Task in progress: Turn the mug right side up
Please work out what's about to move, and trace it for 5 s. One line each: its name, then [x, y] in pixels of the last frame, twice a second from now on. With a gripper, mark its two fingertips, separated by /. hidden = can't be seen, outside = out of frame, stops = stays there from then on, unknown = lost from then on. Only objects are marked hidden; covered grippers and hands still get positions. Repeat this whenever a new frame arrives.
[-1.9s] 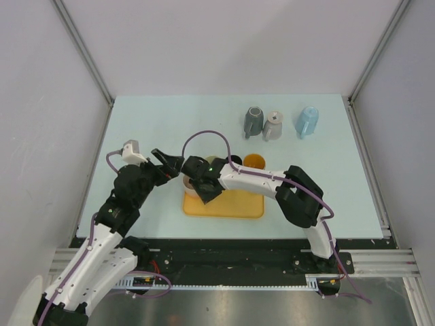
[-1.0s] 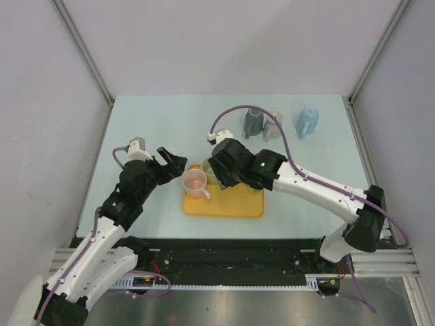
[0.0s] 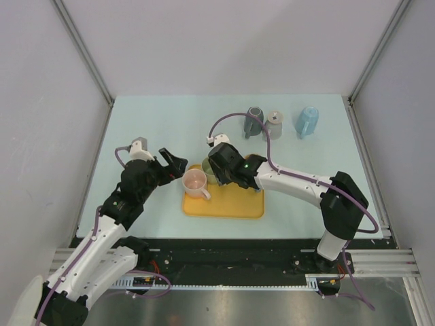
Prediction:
robot's left gripper: [167, 167]/[185, 160] [167, 167]/[185, 160] [168, 167]/[186, 160] [168, 168]/[186, 161] [174, 167]/[192, 160] [203, 130]/[224, 125] [217, 113]/[238, 113] [230, 121]/[247, 126] [241, 117]/[257, 124] [244, 124]/[256, 130] [248, 124]/[251, 126]
robot's right gripper: [220, 176]/[230, 172] [220, 177]/[229, 173] [226, 169]/[235, 165] [234, 173]/[242, 170] [249, 159]/[259, 158] [276, 149]/[288, 150] [281, 142]/[290, 145] [294, 135]/[304, 140] [298, 145]/[309, 149] [300, 151]/[310, 155] [301, 152]/[311, 156]

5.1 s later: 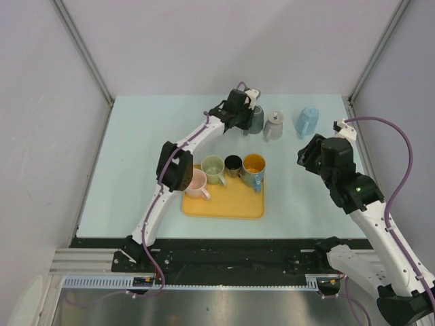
dark gray mug: [254, 120] [241, 124] [236, 126] [236, 126] [236, 126] [234, 122] [233, 113] [211, 78] [224, 111] [229, 123] [231, 127]
robot's left gripper: [249, 124]/[251, 125] [237, 128]/[237, 128] [222, 132]/[231, 135] [227, 126]/[236, 129] [229, 133]/[235, 135] [231, 134]/[233, 135] [227, 124]/[230, 124] [214, 89]/[216, 89] [226, 127]/[227, 127] [231, 142]/[231, 142] [234, 144]/[234, 144]
robot's right gripper: [301, 152]/[311, 156] [297, 153]/[307, 157] [296, 154]/[306, 158] [295, 154]/[305, 158] [295, 155]/[305, 159] [295, 155]/[304, 159] [294, 156]/[304, 160] [269, 153]/[278, 155] [239, 149]/[243, 152] [231, 156]/[232, 156] [228, 151]/[229, 151]

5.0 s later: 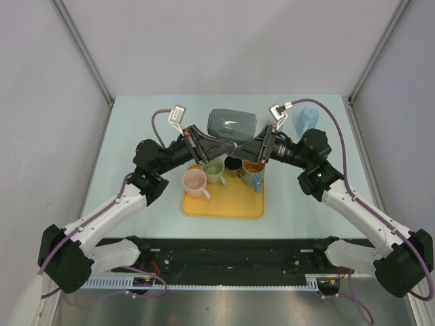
robot's left gripper: [234, 145]/[234, 145] [233, 141]/[234, 141] [235, 144]/[235, 144] [236, 145]/[236, 145] [238, 148]/[238, 149] [233, 152]/[233, 153] [232, 151]/[233, 152] [233, 151]/[233, 152] [233, 154]/[233, 155] stops
robot's right gripper: [228, 151]/[230, 151] [226, 148]/[226, 148] [225, 152]/[226, 152] [227, 153]/[227, 152] [231, 156]/[231, 155] [232, 156]/[233, 155] [232, 152]/[232, 152] [231, 154]/[231, 153] [233, 157]/[231, 156] stops

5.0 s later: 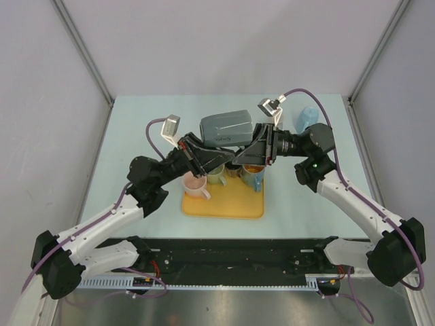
dark gray mug: [226, 130] [227, 129] [227, 133] [229, 138] [234, 135] [240, 148] [243, 180] [243, 193] [240, 193] [237, 193] [234, 188]
robot's left gripper: [235, 154]/[235, 155] [237, 153]/[237, 155] [236, 157]/[236, 158] [236, 162]/[236, 166] [232, 173]/[232, 177] [214, 171]/[215, 177] [197, 162]/[201, 166] [193, 160]/[199, 162] [190, 163]/[201, 165] [189, 164]/[201, 167] [188, 165]/[201, 167]
robot's right gripper: [231, 159]/[229, 158] [231, 159]/[230, 159] [232, 162]/[231, 161] [233, 167]/[233, 166] [236, 164]/[237, 163] [244, 174]/[246, 173] [254, 208]/[257, 207] [255, 209]/[257, 207] [251, 206]/[253, 204] [250, 208]/[253, 206] [245, 204]/[248, 203]

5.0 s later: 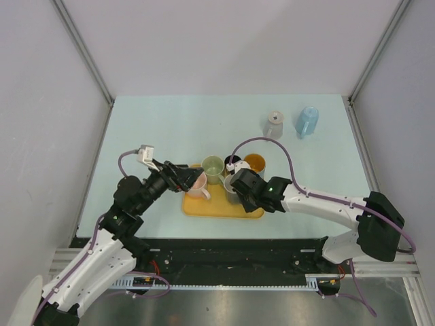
robot's left gripper: [188, 165]/[201, 167] [187, 166]/[201, 168] [187, 167]/[202, 168] [187, 168]/[202, 169] [189, 158]/[206, 156] [199, 136]/[219, 134] [209, 128]/[228, 126] [202, 145]/[221, 144] [199, 148]/[218, 147] stops
robot's right gripper: [245, 204]/[248, 203] [244, 198]/[246, 197] [241, 199]/[246, 197] [241, 190]/[255, 185] [274, 147]/[289, 150] [275, 137]/[289, 141] [272, 134]/[284, 138] [269, 127]/[280, 131] [270, 128]/[276, 129] [272, 129]/[275, 129] [279, 137]/[281, 138]

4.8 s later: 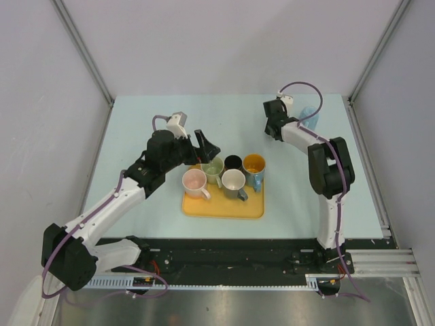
light gray mug: hidden hidden hidden [284, 140] [284, 150] [280, 167] [275, 173] stops
robot's left gripper: [200, 150]/[218, 149] [202, 151]/[220, 150] [204, 152]/[222, 152] [204, 154]/[222, 154] [202, 153]/[221, 152] [200, 152]/[219, 151] [201, 155]/[218, 154] [201, 156]/[219, 154] [202, 157]/[220, 155] [204, 159]/[221, 158] [204, 160]/[222, 159]
robot's right gripper: [274, 130]/[276, 131] [282, 145]/[285, 145] [281, 148]/[287, 149] [283, 147]/[284, 148] [286, 145]/[289, 145] [291, 139]/[291, 139] [285, 143]/[287, 143] [280, 145]/[287, 147] [294, 126]/[307, 130] [301, 128]/[315, 132] [301, 126]/[312, 129]

